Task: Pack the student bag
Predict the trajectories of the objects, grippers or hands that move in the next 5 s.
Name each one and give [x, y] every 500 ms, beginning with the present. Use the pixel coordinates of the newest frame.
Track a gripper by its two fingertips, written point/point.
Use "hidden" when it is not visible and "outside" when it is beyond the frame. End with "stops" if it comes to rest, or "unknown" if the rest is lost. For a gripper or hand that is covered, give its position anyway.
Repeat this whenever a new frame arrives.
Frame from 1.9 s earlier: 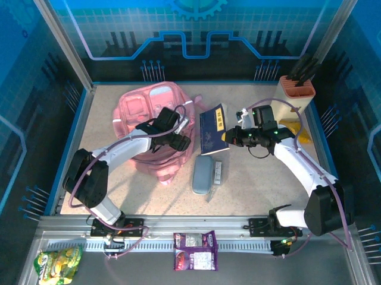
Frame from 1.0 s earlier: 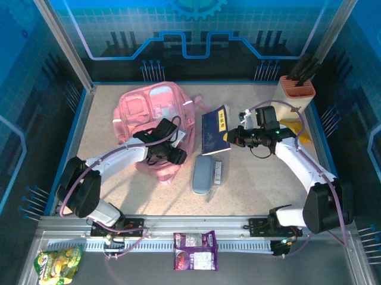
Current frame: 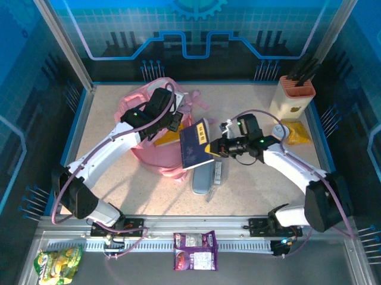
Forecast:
pink backpack: [157, 128] [157, 128] [158, 128] [158, 128] [158, 127] [158, 128] [157, 127] [156, 125] [155, 123] [151, 118] [161, 112]
dark blue book: [196, 144] [181, 136] [168, 129] [168, 128] [166, 125] hidden hidden hidden hidden hidden hidden
robot's left gripper: [175, 116]/[176, 116] [174, 114]/[175, 114] [174, 114]/[174, 114] [174, 115]/[175, 115] [174, 116]/[174, 116] [162, 136]/[175, 134] [125, 146]/[134, 136] [122, 142]/[126, 133] [126, 140]/[126, 138] [129, 142]/[129, 141] [154, 143]/[154, 143]
robot's right gripper: [207, 150]/[207, 151] [183, 136]/[183, 136] [183, 134]/[191, 136] [183, 149]/[185, 149] [180, 142]/[184, 142] [191, 150]/[196, 150] [181, 174]/[184, 173] [177, 178]/[181, 177] [175, 170]/[178, 169] [181, 142]/[184, 141] [192, 128]/[200, 126]

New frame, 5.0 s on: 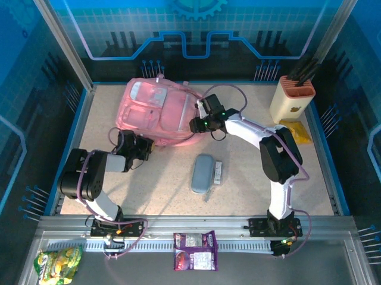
pink backpack: [161, 112] [170, 111] [172, 111] [174, 111] [176, 110] [172, 110] stops
robot's left gripper: [154, 143]/[154, 143] [165, 142]/[165, 142] [170, 141]/[170, 141] [172, 140]/[172, 140] [171, 139]/[171, 139] [165, 137]/[165, 137] [149, 135]/[149, 134] [146, 133]/[150, 123] [164, 152]/[168, 139] [181, 150]/[182, 148] [178, 146]/[178, 145]
robot's right gripper: [192, 128]/[200, 126] [178, 151]/[187, 148] [180, 154]/[187, 152] [180, 145]/[186, 143] [183, 143]/[184, 143] [190, 145]/[190, 144] [200, 145]/[201, 145] [188, 154]/[189, 154] stops

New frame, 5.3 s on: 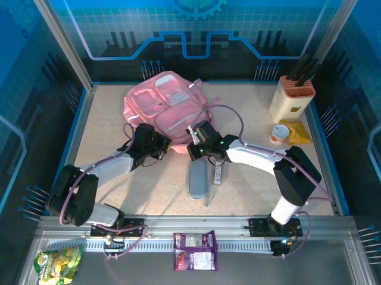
pink backpack: [168, 110] [164, 109] [162, 110] [164, 113] stops
robot's left gripper: [170, 143]/[170, 142] [155, 137]/[155, 136] [139, 130]/[142, 124] [139, 142]/[145, 129] [167, 149]/[170, 139] [169, 153]/[171, 144] [170, 150]/[170, 149] [161, 144]/[161, 144] [152, 143]/[152, 143] [148, 143]/[148, 143] [150, 139]/[151, 139]
robot's right gripper: [191, 149]/[191, 149] [199, 141]/[199, 141] [186, 140]/[186, 140] [181, 149]/[181, 149] [179, 150]/[180, 150] [179, 151]/[179, 151] [179, 152]/[179, 151] [180, 148]/[180, 148] [180, 143]/[180, 143] [171, 148]/[172, 148] [169, 143]/[169, 143]

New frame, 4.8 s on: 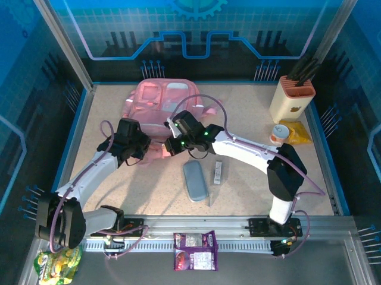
robot's left gripper: [149, 142]/[149, 142] [152, 137]/[152, 137] [153, 138]/[154, 138] [154, 138]/[154, 138] [157, 139]/[157, 139] stops
robot's right gripper: [166, 147]/[167, 147] [170, 142]/[170, 142] [170, 147]/[180, 143] [173, 140]/[186, 144] [171, 134]/[183, 139] [176, 133]/[178, 134] [176, 119]/[176, 119] [178, 127]/[185, 127] [176, 145]/[184, 141] [171, 140]/[177, 137] [173, 140]/[175, 138]

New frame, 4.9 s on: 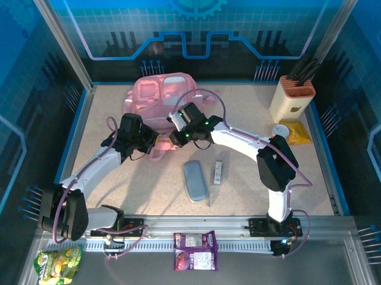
robot's left gripper: [158, 136]/[158, 136] [153, 136]/[153, 136] [142, 139]/[142, 139] [144, 140]/[144, 139] [145, 139]/[145, 139] [145, 140]/[145, 140] [147, 139]/[148, 139] stops
robot's right gripper: [172, 140]/[174, 138] [180, 137]/[181, 137] [188, 138]/[188, 138] [173, 140]/[180, 136] [168, 143]/[176, 139] [166, 144]/[173, 140] [158, 156]/[162, 151] [165, 150]/[173, 145] [167, 146]/[174, 142] [168, 144]/[171, 143] [172, 143]/[173, 143]

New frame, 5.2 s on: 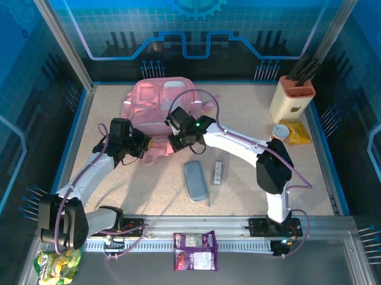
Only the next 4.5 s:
pink backpack: [160, 115] [161, 116] [166, 117] [169, 117] [169, 118] [167, 119] [164, 121] [162, 121] [162, 121] [175, 118]
robot's left gripper: [150, 140]/[150, 140] [151, 139]/[151, 139] [152, 139]/[152, 139] [157, 138]/[157, 138] [149, 139]/[149, 138] [140, 142]/[140, 142] [146, 145]/[150, 137] [157, 157]/[159, 155] [155, 157]/[155, 156] [150, 140]/[153, 136]
robot's right gripper: [177, 143]/[177, 143] [174, 141]/[174, 141] [167, 148]/[167, 148] [168, 148]/[168, 148] [193, 141]/[193, 141] [203, 134]/[204, 134] [180, 131]/[189, 129] [170, 129]/[180, 126] [175, 128]/[176, 128] [177, 120]/[177, 120]

